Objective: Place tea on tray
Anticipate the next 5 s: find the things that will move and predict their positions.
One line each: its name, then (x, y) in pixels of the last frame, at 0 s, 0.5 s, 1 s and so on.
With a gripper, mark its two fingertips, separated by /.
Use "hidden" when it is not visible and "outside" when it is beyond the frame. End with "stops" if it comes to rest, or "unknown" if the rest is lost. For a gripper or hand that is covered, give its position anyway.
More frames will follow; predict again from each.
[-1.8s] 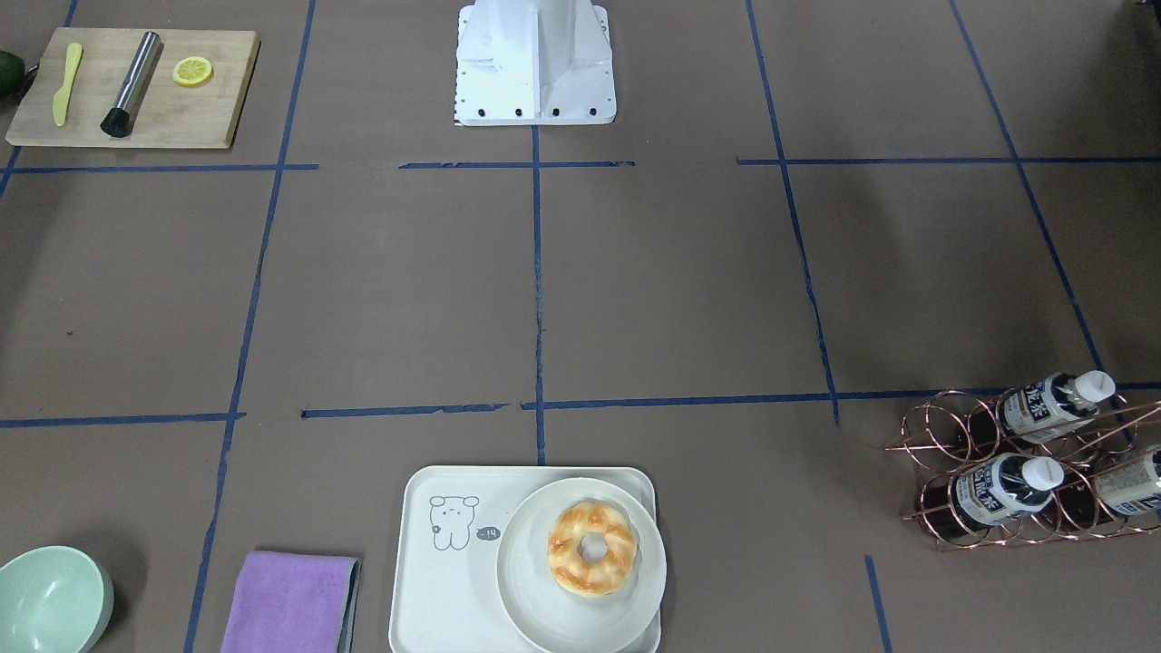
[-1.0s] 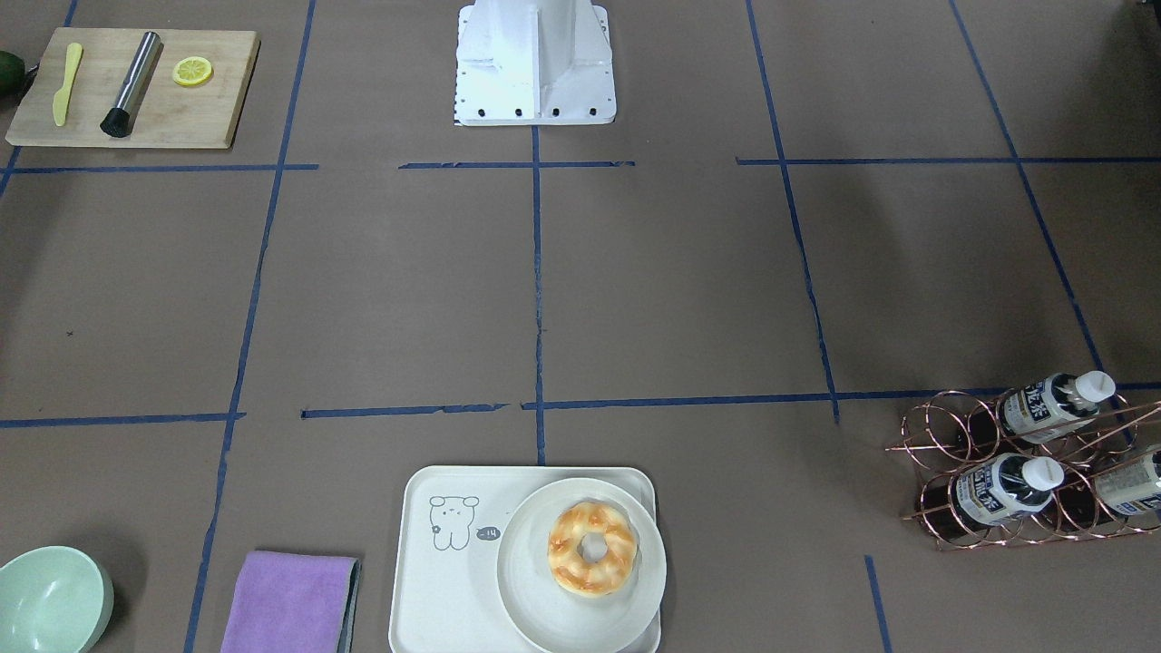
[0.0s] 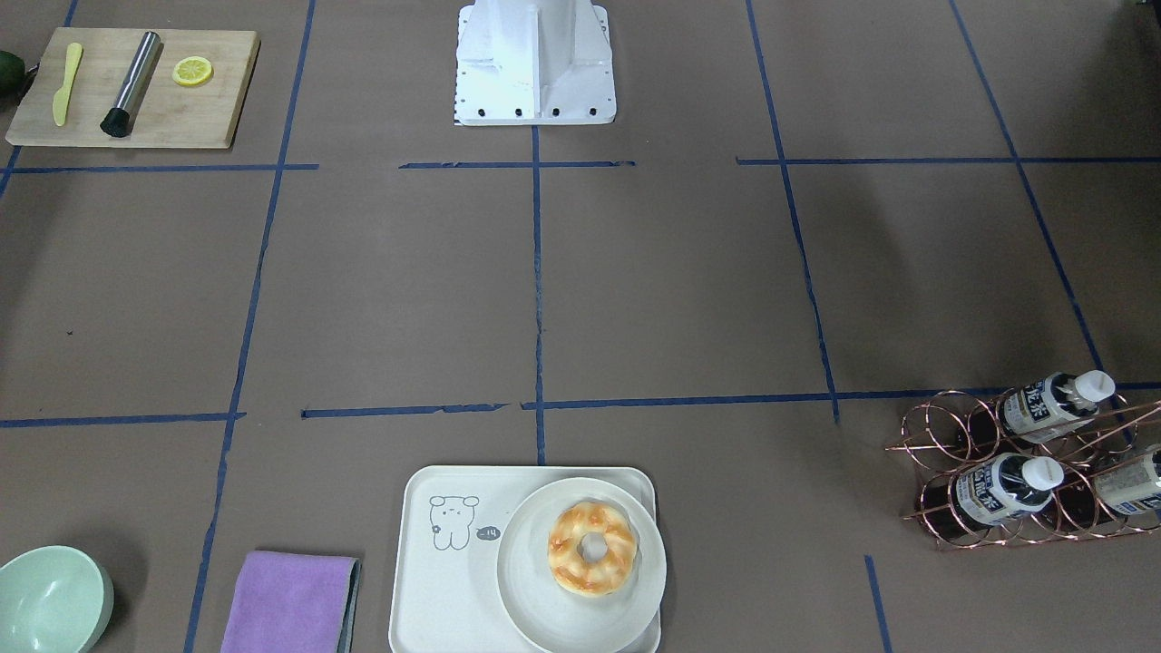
robot's left gripper: outside outside/(1133, 312) outside/(1093, 350) (1126, 371)/(1059, 369) (1119, 390)/(1054, 388) (1114, 407)/(1052, 405) (1113, 404)/(1054, 401) (1114, 403)/(1055, 399) (1106, 404)/(1060, 401) (1097, 406)/(1069, 405) (1101, 409)/(1073, 407)

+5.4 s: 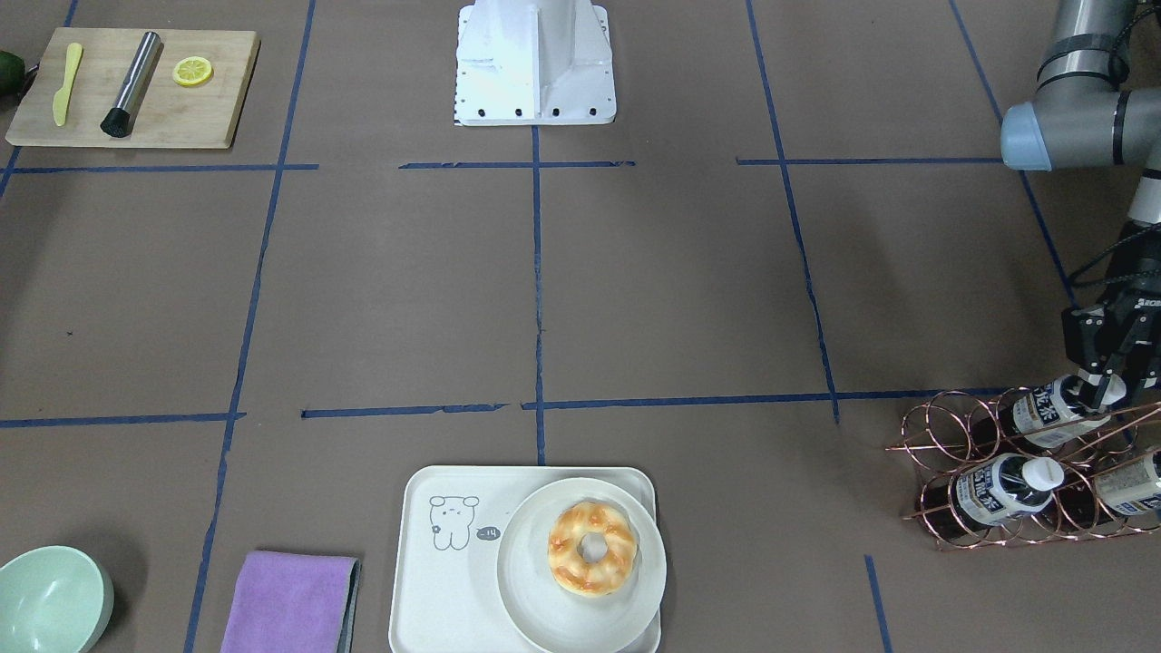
dark tea bottle with white cap: (1041, 417) (1052, 414) (1063, 410) (1076, 403) (1093, 392) (1089, 375) (983, 331) (877, 287) (766, 279) (650, 292) (569, 303)
robot's left gripper: (1112, 409)/(1083, 407) (1122, 404)/(1093, 402) (1145, 402)/(1116, 400) outside/(1136, 396) outside/(1151, 380) outside (1159, 286)/(1126, 286) (970, 252)/(939, 251) (792, 231)/(761, 228) (647, 252)/(617, 250) (570, 270)/(540, 270)

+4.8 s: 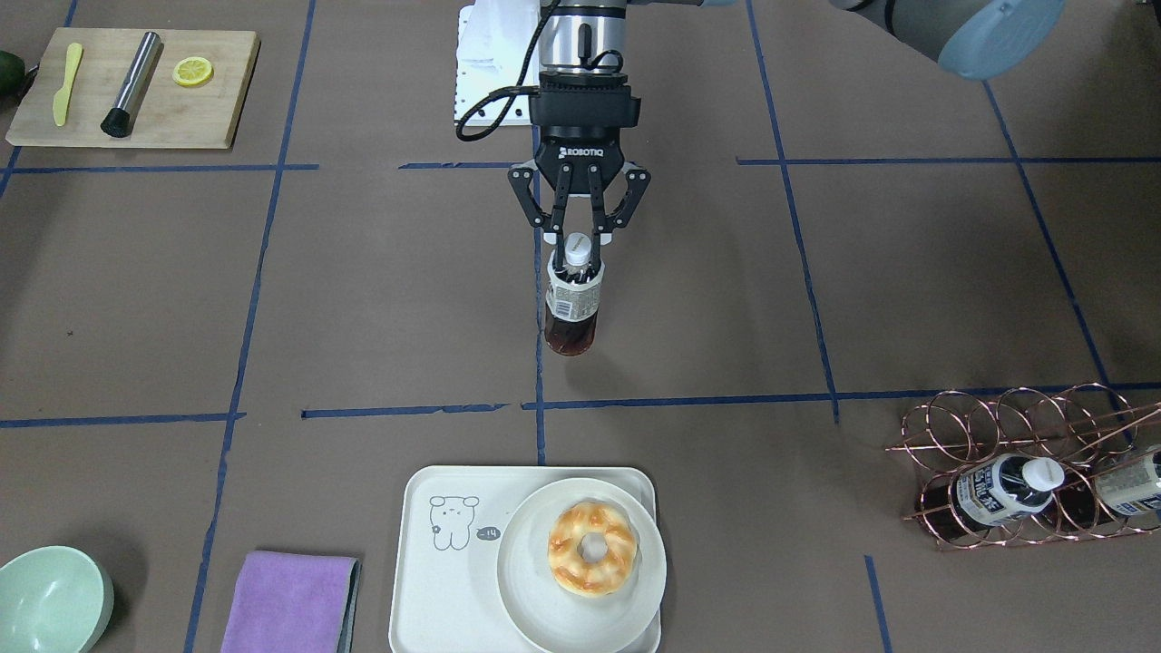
dark tea bottle with white cap: (573, 301) (560, 307) (546, 312) (540, 316) stops
robot's left gripper: (589, 267)/(559, 266) (556, 277)/(527, 277) (554, 278)/(526, 278) (551, 278)/(523, 278) (564, 277)/(519, 277) (579, 236)/(497, 229) (722, 216)/(639, 210) (897, 225)/(815, 220) (1126, 236)/(1041, 227) outside outside

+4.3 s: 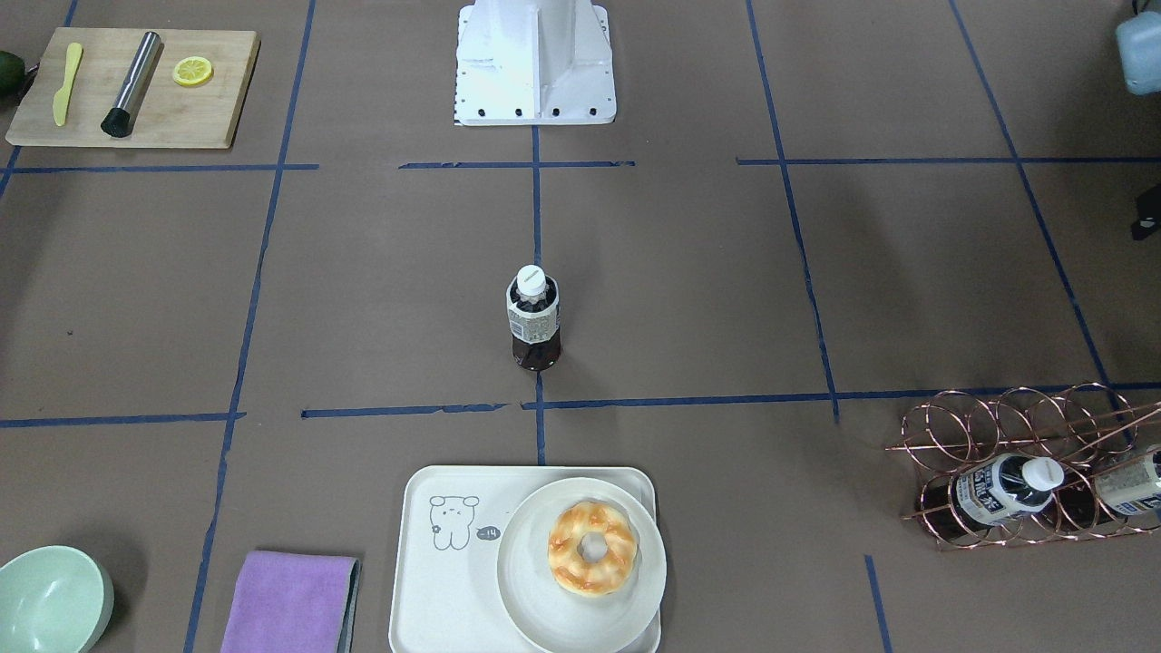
robot's left gripper: outside/(1134, 234) outside outside outside stops
robot's right gripper: outside outside outside outside (219, 274)/(135, 293) (417, 257)/(337, 268) (549, 269)/(466, 274) (574, 284)/(498, 287) (561, 285)/(491, 289) (560, 283)/(501, 287) (554, 288)/(512, 290)

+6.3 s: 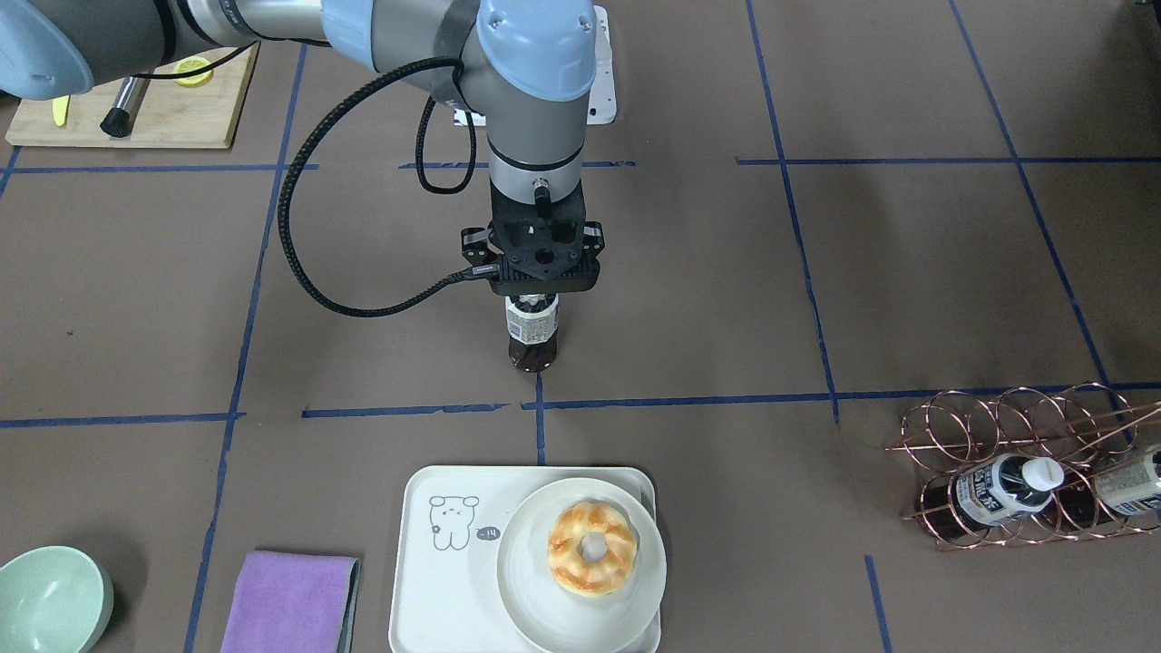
dark tea bottle with white cap: (532, 323) (477, 413) (439, 481) (439, 495) (439, 508) stops
robot's right gripper: (543, 296)/(514, 298) (483, 364)/(450, 366) (435, 475)/(400, 477) (431, 509)/(396, 510) (435, 512)/(399, 514) (474, 499)/(382, 505) (443, 471)/(338, 476) (226, 422)/(119, 441) outside outside outside

